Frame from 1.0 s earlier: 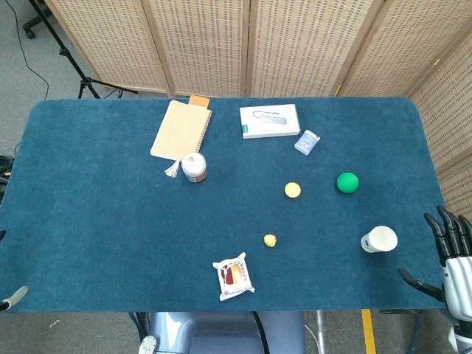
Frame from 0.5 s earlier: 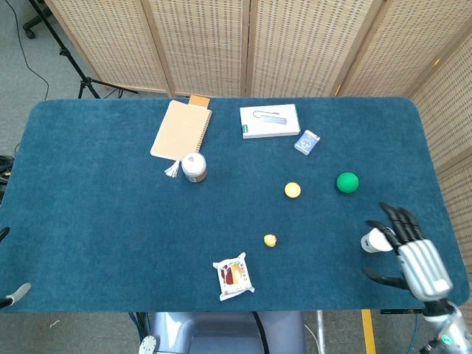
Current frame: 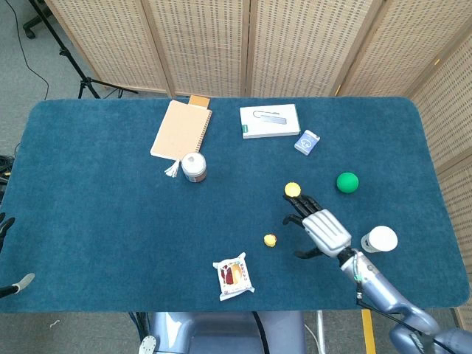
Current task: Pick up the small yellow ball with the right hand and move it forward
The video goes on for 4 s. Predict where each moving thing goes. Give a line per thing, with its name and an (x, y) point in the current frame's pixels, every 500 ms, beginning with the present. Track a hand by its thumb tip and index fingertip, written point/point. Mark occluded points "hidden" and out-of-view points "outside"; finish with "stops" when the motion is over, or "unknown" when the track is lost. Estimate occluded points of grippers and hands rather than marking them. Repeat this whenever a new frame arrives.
small yellow ball: (270, 240) (270, 240) (270, 240) (267, 238) (274, 204) (296, 178) (293, 182) (291, 186) (293, 190)
left robot hand: (33, 275)/(14, 218) (34, 277)/(15, 219) (35, 276)/(17, 219) (35, 276)/(18, 218) (35, 276)/(18, 219) (39, 274)/(24, 217) stops
right robot hand: (296, 254)/(284, 223) (272, 246)/(268, 225) (271, 246)/(268, 231) (269, 245)/(265, 231) (274, 210)/(274, 196) (297, 186)/(297, 173) (294, 189)/(294, 176) (293, 192)/(293, 179) (293, 201)/(291, 173)

